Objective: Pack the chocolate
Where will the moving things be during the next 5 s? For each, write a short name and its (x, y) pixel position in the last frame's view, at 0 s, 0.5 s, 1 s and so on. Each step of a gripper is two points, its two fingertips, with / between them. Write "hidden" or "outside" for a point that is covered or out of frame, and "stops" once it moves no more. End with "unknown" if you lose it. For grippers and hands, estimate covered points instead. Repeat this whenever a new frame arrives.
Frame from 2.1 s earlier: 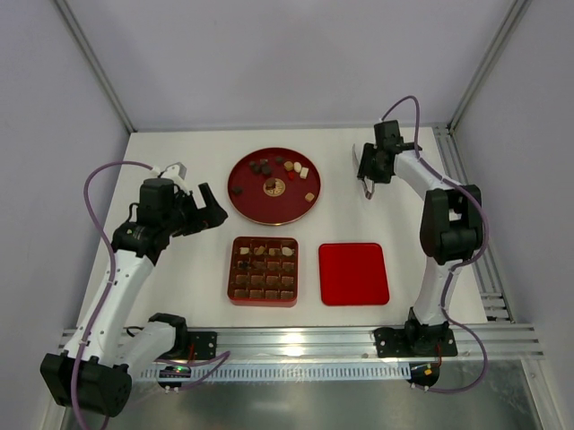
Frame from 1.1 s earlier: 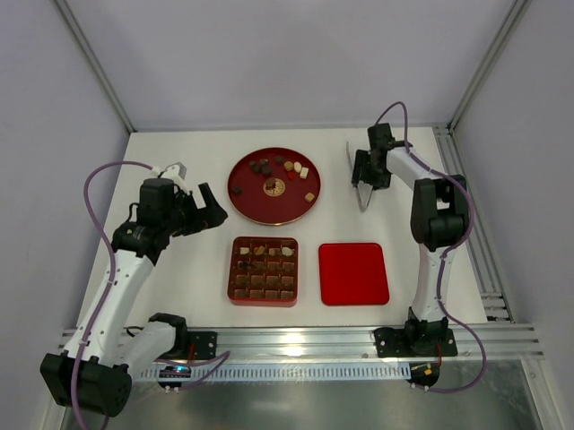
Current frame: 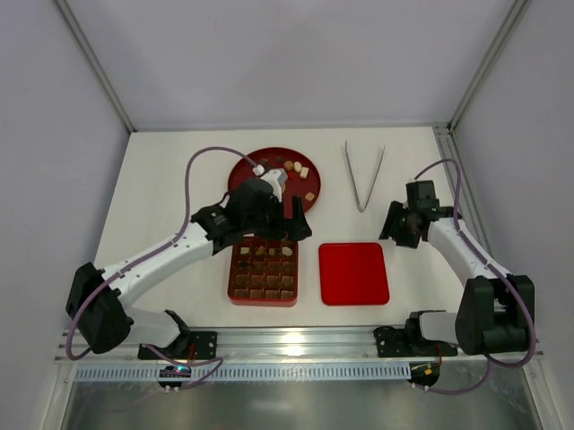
red square lid: (353, 273) (353, 273) (351, 273) (339, 254) (337, 253) (341, 252) (343, 251) (343, 250) (343, 249) (339, 239) (324, 220)
robot's left gripper: (282, 230)/(310, 231) (301, 245)/(329, 246) (307, 248)/(335, 249) (310, 248)/(337, 249) (300, 242)/(327, 241) (305, 247)/(331, 246) (314, 249)/(335, 246) (322, 246)/(333, 245) (330, 243)/(332, 243) (325, 237)/(327, 236) (308, 220)/(309, 219)
robot's right gripper: (381, 238)/(396, 243) (381, 254)/(391, 258) (377, 264)/(384, 266) (371, 256)/(372, 256) (371, 253)/(371, 253) (377, 251)/(377, 251) (377, 249)/(377, 249) (375, 249)/(375, 249) (373, 248)/(373, 248) (361, 237)/(374, 238) (329, 236)/(349, 224)

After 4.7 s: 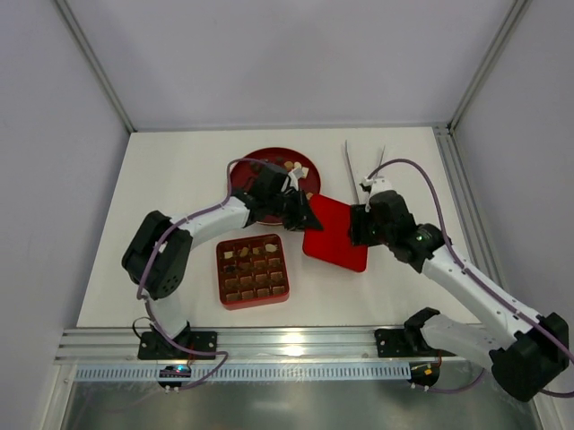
red square lid: (335, 232) (318, 215) (310, 219) (307, 223) (307, 224) (306, 222) (311, 220) (324, 220) (344, 209) (327, 216) (313, 228)
robot's left gripper: (321, 229)/(322, 229) (301, 215)/(302, 214) (292, 218)/(294, 217) (289, 223)/(291, 221) (289, 223)/(290, 221) (283, 227)/(292, 216) (272, 219)/(288, 204) (238, 204)/(258, 190) (196, 244)/(197, 243) (208, 270)/(208, 269) (223, 263)/(224, 262)
robot's right gripper: (349, 232)/(367, 229) (313, 252)/(332, 234) (306, 251)/(320, 228) (300, 244)/(305, 230) (301, 238)/(302, 234) (301, 234)/(302, 232) (304, 233)/(305, 231) (316, 230)/(317, 228) (335, 206)/(338, 204) (326, 218)/(327, 217) (322, 222)/(322, 222)

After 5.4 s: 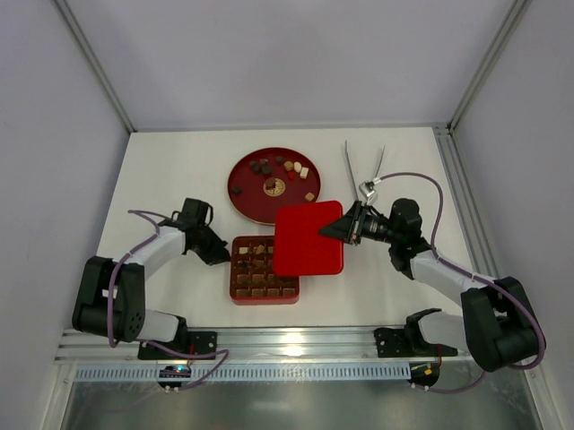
red square lid: (309, 238) (307, 246) (298, 260) (295, 265) (296, 263) (296, 262) (298, 262) (300, 260) (299, 260) (294, 260) (292, 261)
robot's left gripper: (230, 258)/(230, 258) (239, 257)/(240, 256) stops
robot's right gripper: (319, 231)/(320, 231) (319, 238)/(319, 239) (311, 252)/(311, 253) (307, 255)/(307, 256) (307, 253)/(307, 254) (307, 252)/(307, 252) (308, 253)/(309, 255) (311, 251)/(313, 253) (312, 257)/(317, 260) (306, 255)/(312, 258) (303, 257)/(310, 260)

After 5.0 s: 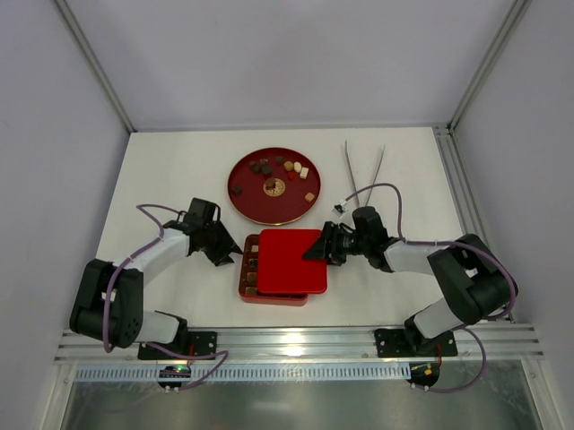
red square lid: (292, 261) (291, 262) (287, 265) (285, 267) (282, 266) (281, 266) (281, 266) (285, 264) stops
red chocolate box with compartments: (274, 270) (274, 270) (272, 271) (270, 272) (269, 272) (270, 272) (273, 272) (279, 272) (283, 271) stops
robot's left gripper: (234, 260)/(242, 252) (233, 260)/(243, 252) (233, 261)/(241, 253) (234, 263)/(238, 259) (235, 263)/(237, 261) (236, 263)/(238, 261) (239, 263)/(241, 261) (244, 263)/(245, 261) (247, 264)/(249, 262) stops

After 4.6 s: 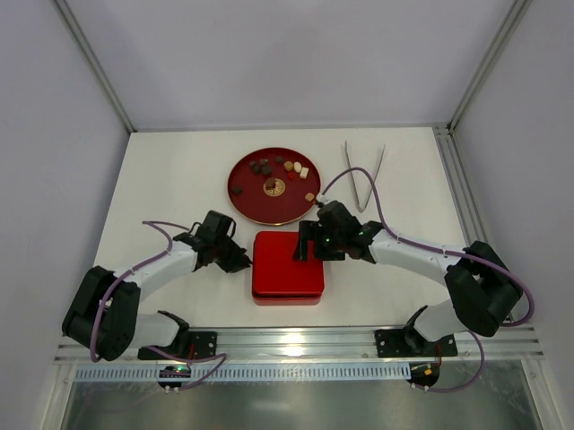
robot's left gripper: (250, 264)/(251, 262) (251, 264)/(252, 262) (252, 263)/(253, 261) (252, 263)/(254, 261) (253, 261)/(254, 259) (251, 263)/(254, 261) (247, 267)/(254, 259) (239, 253)/(250, 242) (244, 252)/(256, 242) (249, 250)/(256, 242) (251, 246)/(258, 239)
robot's right gripper: (295, 257)/(319, 257) (295, 258)/(320, 257) (295, 258)/(321, 256) (296, 261)/(322, 257) (296, 264)/(323, 259) (293, 259)/(320, 254) (294, 255)/(321, 250) (292, 253)/(318, 248) (290, 254)/(315, 248) (291, 252)/(316, 247) (296, 248)/(320, 246)

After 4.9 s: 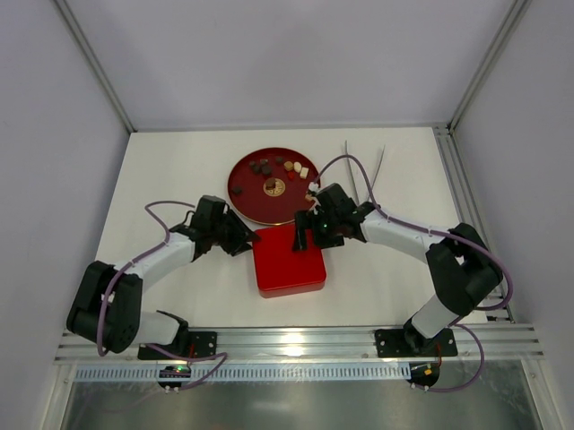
robot's left gripper: (251, 247)/(258, 240) (252, 246)/(260, 238) (252, 246)/(260, 238) (249, 248)/(261, 238) (246, 258)/(262, 248) (253, 276)/(267, 270) (258, 279)/(266, 274) (255, 276)/(264, 271) (253, 271)/(263, 265) (235, 245)/(251, 239) (216, 220)/(238, 216)
robot's right gripper: (295, 249)/(319, 246) (302, 238)/(326, 238) (305, 231)/(318, 232) (305, 228)/(318, 230) (305, 227)/(319, 229) (306, 227)/(319, 229) (306, 227)/(319, 229) (312, 241)/(326, 242) (316, 250)/(331, 252) (324, 221)/(347, 222) (355, 198)/(387, 200)

